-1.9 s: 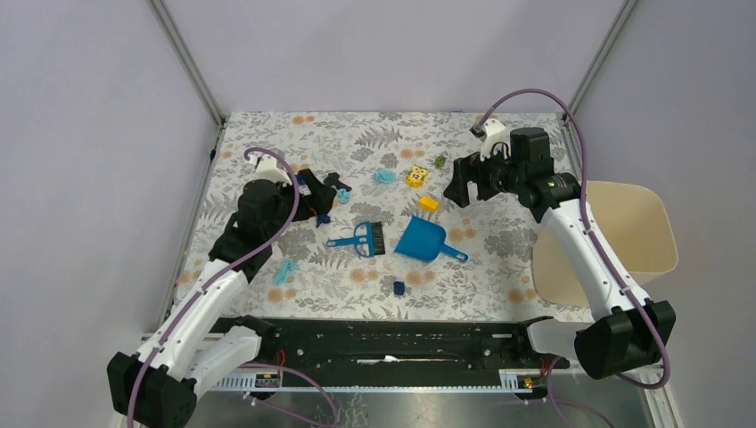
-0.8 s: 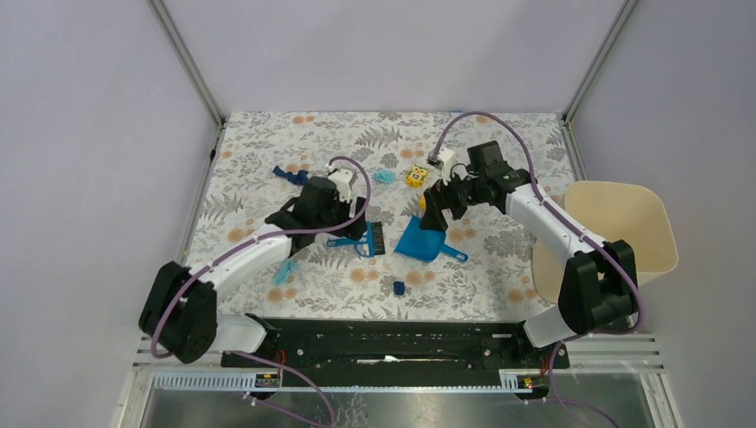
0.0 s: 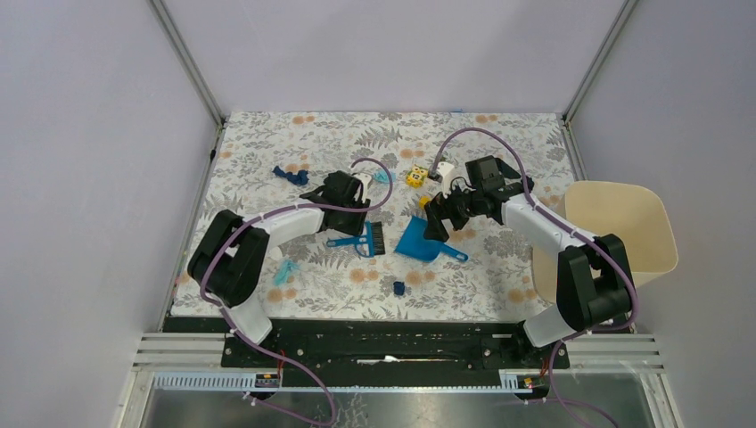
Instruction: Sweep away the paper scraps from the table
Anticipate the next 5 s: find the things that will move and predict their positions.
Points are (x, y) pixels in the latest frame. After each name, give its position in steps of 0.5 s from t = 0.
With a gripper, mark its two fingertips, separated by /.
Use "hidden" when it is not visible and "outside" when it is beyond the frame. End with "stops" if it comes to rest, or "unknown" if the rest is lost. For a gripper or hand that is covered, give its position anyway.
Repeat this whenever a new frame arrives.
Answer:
blue hand brush: (363, 240) (364, 240) (365, 241) (375, 239) (393, 258) (400, 260) (405, 260) (408, 269) (410, 275) stops
robot's left gripper: (353, 228)/(362, 231) (354, 230)/(359, 232) (359, 227)/(359, 227) (366, 222)/(366, 222) (387, 244)/(387, 244) (392, 239)/(392, 239) (397, 242)/(397, 242) (363, 222)/(383, 236) (371, 252)/(379, 258) (379, 261)/(384, 266) (382, 268)/(383, 268)
robot's right gripper: (424, 236)/(440, 217) (423, 237)/(439, 218) (423, 238)/(439, 220) (422, 239)/(438, 222) (414, 232)/(427, 218) (408, 249)/(417, 240) (410, 247)/(410, 246) (420, 257)/(420, 256) stops

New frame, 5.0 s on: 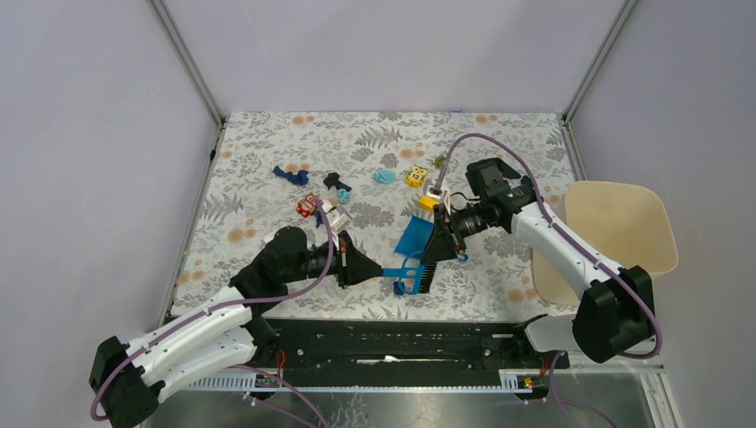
blue hand brush: (409, 275) (413, 286) (418, 291) (421, 297) (421, 297) (421, 297) (420, 297) (414, 291) (373, 247) (362, 237) (361, 235)
robot's left gripper: (383, 268)/(383, 268) (389, 274)/(389, 274) (389, 275)/(390, 277) (389, 277)/(392, 287) (395, 277)/(396, 282) (396, 279)/(397, 283) (397, 282)/(397, 284) (394, 283)/(394, 284) (358, 248)/(359, 248) (348, 239)/(349, 240) (347, 238)/(348, 239)
robot's right gripper: (420, 262)/(420, 257) (417, 273)/(412, 257) (419, 284)/(418, 283) (421, 289)/(420, 288) (420, 290)/(419, 289) (420, 290)/(419, 289) (420, 290)/(419, 289) (421, 289)/(418, 276) (455, 266)/(464, 248) (453, 267)/(459, 250) (455, 260)/(457, 255)

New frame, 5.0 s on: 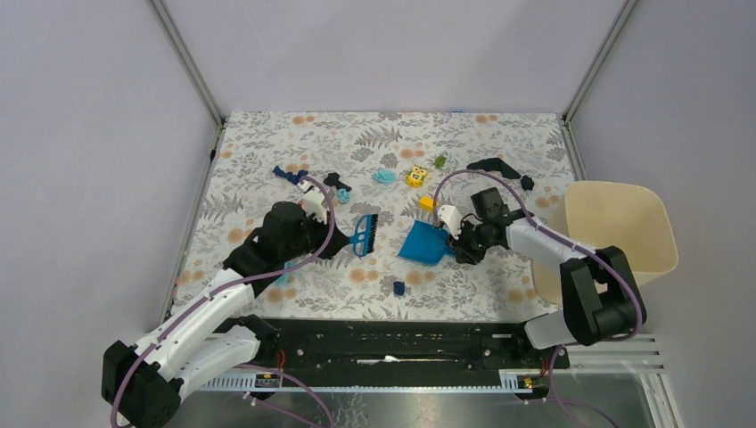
blue hand brush: (361, 235) (383, 197) (421, 180) (490, 182) (524, 191) (512, 198) (465, 209) (445, 214) (441, 183) (444, 196) (458, 222)
blue dustpan: (429, 244) (460, 222) (492, 166) (517, 123) (520, 126) (515, 136) (504, 163) (495, 202) (487, 246) (481, 254) (475, 246)
small black paper scrap: (527, 183) (527, 183) hidden hidden hidden hidden hidden hidden (443, 212) (449, 212) (469, 223)
robot's left gripper: (347, 238)/(348, 239) (364, 211)/(366, 211) (402, 184)/(403, 183) (477, 184)/(478, 184) (518, 192)/(519, 192) (501, 199)/(502, 198) (442, 215)/(443, 214) (435, 205)/(436, 205) (433, 183)/(434, 183) (438, 196)/(439, 197) (451, 219)/(452, 220)
robot's right gripper: (457, 260)/(459, 255) (484, 259)/(488, 254) (516, 204)/(523, 201) (532, 159)/(540, 157) (530, 168)/(539, 166) (525, 175)/(533, 173) (529, 193)/(537, 190) (525, 229)/(531, 224) (516, 266)/(521, 261) (510, 277)/(514, 273) (504, 270)/(509, 266)

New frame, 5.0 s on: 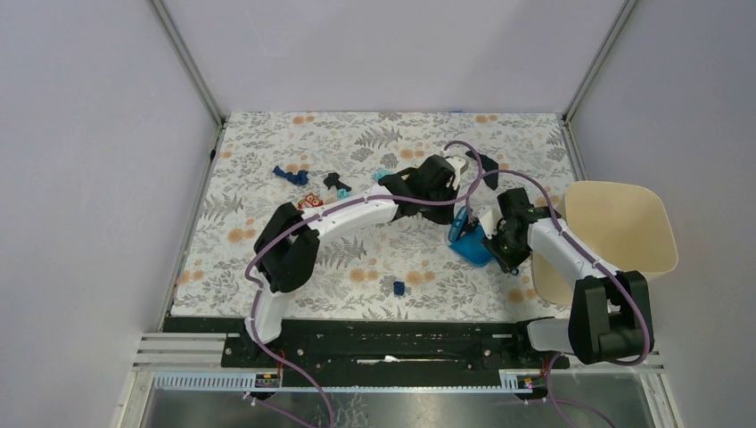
blue hand brush: (458, 222) (453, 204) (460, 207) (466, 193) (461, 157) hidden hidden (471, 214) (478, 160) (475, 148) (451, 179)
blue dustpan: (475, 246) (475, 242) (474, 243) (473, 241) (472, 236) (470, 235) (472, 234) (477, 228) (480, 227) stops
long black paper scrap: (484, 167) (484, 167) (484, 167) (484, 167) (484, 167) (484, 167) (485, 167) (486, 168) (489, 170) (487, 170) (463, 187)
green paper scrap: hidden hidden hidden hidden hidden hidden (460, 186) (477, 227) (483, 233) stops
robot's left gripper: (451, 219)/(452, 219) (444, 198)/(445, 199) (454, 205)/(456, 206) (461, 200)/(462, 200) (445, 143)/(446, 144) (430, 154)/(431, 155) (453, 180)/(454, 181) (460, 207)/(460, 208) (463, 160)/(464, 160) (464, 154)/(464, 153) (436, 177)/(437, 177)
robot's right gripper: (504, 270)/(509, 266) (502, 267)/(507, 263) (501, 267)/(506, 263) (499, 265)/(504, 261) (495, 265)/(500, 261) (493, 259)/(498, 255) (497, 255)/(502, 252) (499, 254)/(504, 251) stops

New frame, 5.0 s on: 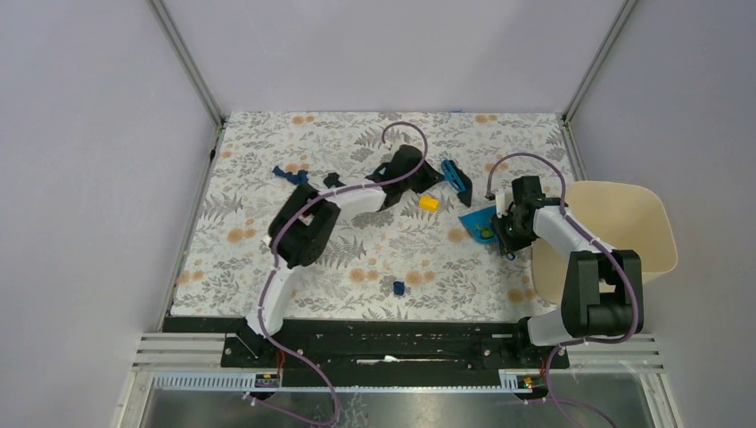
blue hand brush: (452, 177) (427, 210) (424, 192) (446, 221) (456, 233) (424, 232) (365, 255) (379, 279) (403, 278) (355, 254) (350, 249)
blue dustpan: (483, 226) (483, 231) (484, 251) (483, 258) (477, 263) (466, 271) (458, 289) (449, 296) (438, 284) (435, 272) (426, 233)
long black paper scrap: (464, 186) (438, 222) (438, 223) (449, 237) (451, 251) (441, 260) (428, 276) (423, 282) (429, 275) (421, 272) (413, 235)
green paper scrap: (486, 233) (487, 239) (491, 260) (490, 267) (484, 270) (473, 279) (467, 295) (459, 302) (447, 291) (443, 282) (435, 250)
plain yellow block: (429, 203) (399, 208) (399, 207) (399, 207) (399, 207) (399, 207) (399, 207) (399, 207) hidden (399, 207) (399, 207)
small dark blue paper scrap: (399, 287) (399, 287) (399, 287) (399, 287) (399, 287) (399, 287) (399, 287) (399, 287) (418, 283) (400, 281) (398, 281)
robot's left gripper: (440, 177)/(441, 176) (416, 205)/(418, 205) (419, 185)/(420, 186) (439, 215)/(440, 215) (446, 225)/(448, 225) (418, 221)/(420, 222) (359, 249)/(361, 249) (371, 272)/(373, 272) (398, 270)/(400, 271) (346, 251)/(347, 251) (339, 248)/(340, 248)
robot's right gripper: (503, 252)/(508, 250) (507, 257)/(512, 254) (517, 274)/(521, 270) (515, 280)/(519, 276) (507, 284)/(511, 279) (498, 288)/(501, 283) (495, 301)/(496, 295) (487, 305)/(487, 299) (475, 295)/(477, 288) (469, 289)/(470, 282) (462, 254)/(464, 247)

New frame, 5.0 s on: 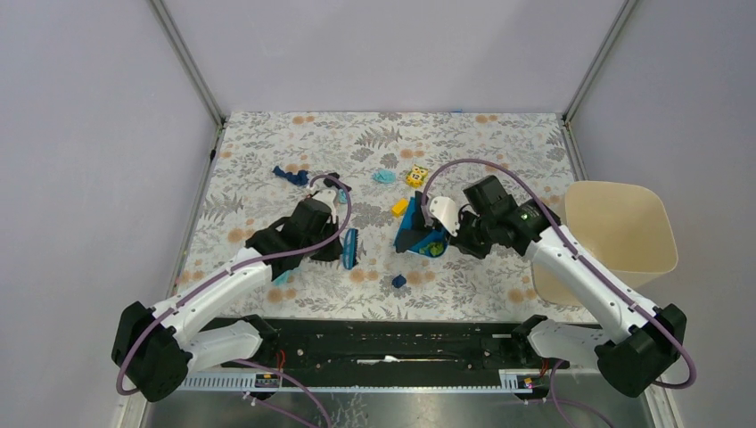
blue dustpan: (425, 229) (433, 222) (474, 195) (517, 182) (555, 179) (585, 187) (616, 211) (655, 225) (669, 182) (625, 117) (477, 177)
long black paper scrap: (412, 232) (419, 226) (462, 196) (505, 180) (540, 175) (567, 181) (580, 200) (582, 212) hidden hidden hidden
green paper scrap: (435, 247) (444, 240) (484, 214) (525, 201) (559, 198) (586, 206) (599, 216) hidden (582, 251) (582, 253) hidden
robot's right gripper: (461, 251)/(464, 244) (472, 243)/(474, 236) (513, 221)/(518, 215) (558, 220)/(566, 214) (586, 221)/(596, 217) (618, 233)/(628, 230) (650, 250)/(660, 245) (710, 232)/(714, 222) (715, 216)/(719, 206) (665, 147)/(673, 140) (510, 233)/(513, 227)

